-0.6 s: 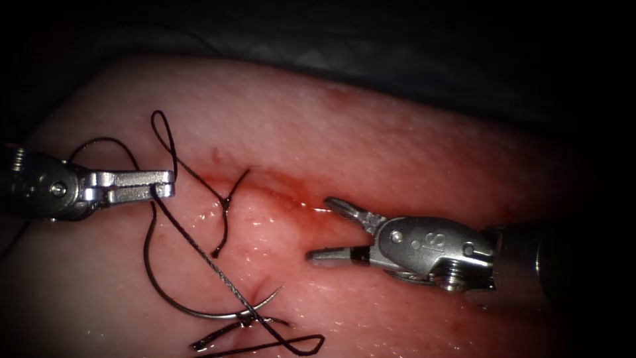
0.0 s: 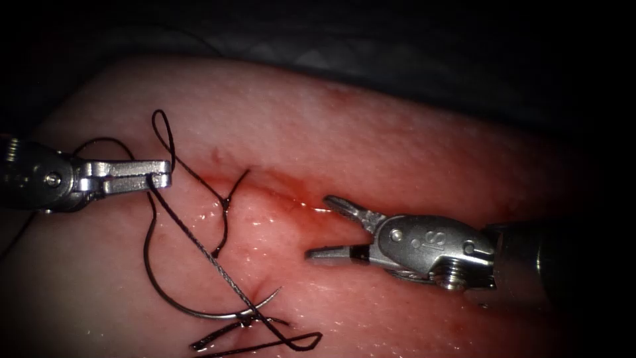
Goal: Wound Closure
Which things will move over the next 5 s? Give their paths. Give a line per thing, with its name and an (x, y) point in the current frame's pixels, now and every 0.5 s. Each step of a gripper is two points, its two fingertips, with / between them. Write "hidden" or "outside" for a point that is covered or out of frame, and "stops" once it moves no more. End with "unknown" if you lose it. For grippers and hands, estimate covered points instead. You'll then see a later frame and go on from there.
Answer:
black suture thread: (205, 253) (212, 233) (216, 214) (207, 205) (199, 208) (192, 208) (187, 212) (184, 218) (184, 219) (185, 215) (188, 211)
left gripper: (170, 166)/(170, 181) (161, 104)/(161, 119) (152, 50)/(153, 64) (145, 29)/(147, 44) (135, 26)/(138, 43) (133, 28)/(135, 45) (133, 36)/(135, 53) (136, 47)/(138, 63) (136, 46)/(137, 63) (129, 37)/(131, 54) (125, 27)/(127, 43)
right gripper: (325, 199)/(306, 255) (301, 187)/(280, 242) (277, 177)/(254, 230) (254, 169)/(232, 222) (222, 159)/(199, 210) (194, 152)/(170, 203) (177, 151)/(157, 195) (169, 159)/(161, 173) (172, 158)/(167, 167) (189, 152)/(175, 176) (215, 139)/(187, 189)

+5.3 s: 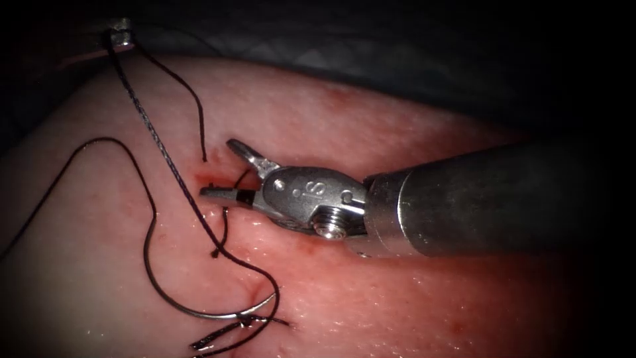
black suture thread: (197, 211) (240, 219) (348, 234) (416, 255) (459, 266) (463, 264) (495, 259) (498, 259) stops
left gripper: (129, 24)/(131, 40) (186, 43)/(186, 57) (314, 76)/(314, 89) (391, 166)/(390, 178) (448, 237)/(446, 247) (451, 255)/(444, 277) (431, 232)/(403, 317) (399, 189)/(376, 287) (268, 129)/(241, 234) (202, 147)/(176, 249) (163, 167)/(138, 264)
right gripper: (229, 142)/(200, 193) (306, 163)/(280, 217) (509, 171)/(483, 228) (562, 185)/(538, 240) (595, 193)/(572, 246) (595, 191)/(571, 245) (591, 185)/(565, 240) (556, 173)/(528, 232) (500, 148)/(468, 212) (461, 153)/(434, 216) (434, 158)/(409, 223)

